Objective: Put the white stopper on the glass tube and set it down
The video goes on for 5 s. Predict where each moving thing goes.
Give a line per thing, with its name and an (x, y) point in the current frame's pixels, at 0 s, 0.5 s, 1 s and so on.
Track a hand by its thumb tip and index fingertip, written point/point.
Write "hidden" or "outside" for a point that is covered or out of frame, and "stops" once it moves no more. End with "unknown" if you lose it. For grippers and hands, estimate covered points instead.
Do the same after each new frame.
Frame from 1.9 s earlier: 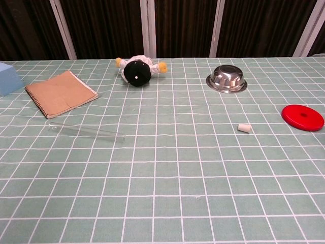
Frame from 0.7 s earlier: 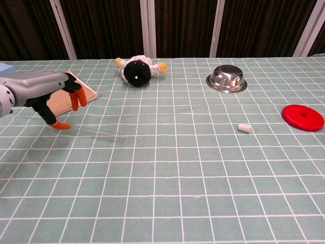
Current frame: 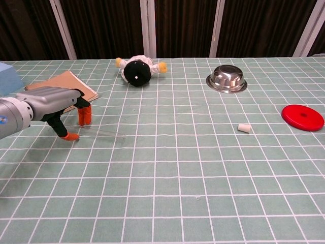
glass tube: (87, 132) (87, 132) (89, 130) (98, 111) (98, 79) (87, 65) (81, 61) stops
left robot hand: (79, 137)/(88, 124) (81, 137)/(88, 128) (82, 132)/(89, 125) (90, 114)/(95, 108) (90, 85)/(95, 77) (80, 71)/(85, 63) (74, 66)/(79, 59) stops
right robot hand: outside outside outside outside (310, 107)/(296, 82) (268, 128)/(260, 108) (249, 130)/(244, 112) (241, 131)/(237, 114) (242, 131)/(240, 115) (245, 128)/(245, 119) (246, 129)/(247, 120)

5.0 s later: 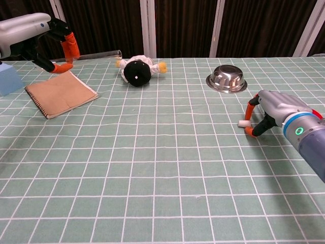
glass tube: (79, 60) (87, 65) (108, 74) (125, 73) (133, 69) (136, 70) (137, 72) (138, 73) (140, 72) (141, 72) (142, 73)
white stopper: (245, 124) (243, 116) (243, 85) (231, 50) (217, 42) (203, 42) (190, 43) (187, 43) (184, 45) (183, 46) (182, 48)
left robot hand: (72, 65)/(77, 58) (80, 70)/(85, 63) (102, 79)/(105, 72) (119, 79)/(121, 71) (127, 77)/(129, 69) (130, 77)/(132, 70) (133, 80)/(134, 72) (134, 80)/(135, 73) (135, 80)/(136, 72) (136, 80)/(137, 72) (138, 80)/(139, 73)
right robot hand: (246, 129)/(247, 120) (244, 121)/(245, 112) (245, 90)/(245, 81) (234, 56)/(232, 45) (221, 48)/(218, 36) (208, 47)/(204, 36) (195, 48)/(191, 37) (191, 47)/(187, 37) (188, 50)/(184, 39) (187, 51)/(183, 40) (187, 53)/(183, 42)

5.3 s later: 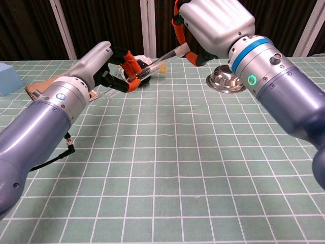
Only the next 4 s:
glass tube: (144, 74) (144, 71) (140, 69) (133, 82) (132, 109) (130, 132) (126, 135) stops
white stopper: (182, 50) (183, 48) (179, 47) (174, 68) (172, 109) (171, 134) (167, 141) stops
left robot hand: (140, 80)/(141, 73) (140, 78)/(141, 70) (135, 76)/(136, 67) (128, 88)/(130, 80) (124, 116)/(127, 108) (125, 134)/(128, 127) (114, 130)/(121, 113) (66, 109)/(76, 68) (10, 96)/(19, 38)
right robot hand: (187, 54)/(183, 44) (187, 57)/(174, 29) (196, 54)/(173, 3) (212, 41)/(195, 0) (220, 24)/(208, 0) (224, 25)/(213, 0) (235, 36)/(224, 0) (246, 43)/(236, 0) outside

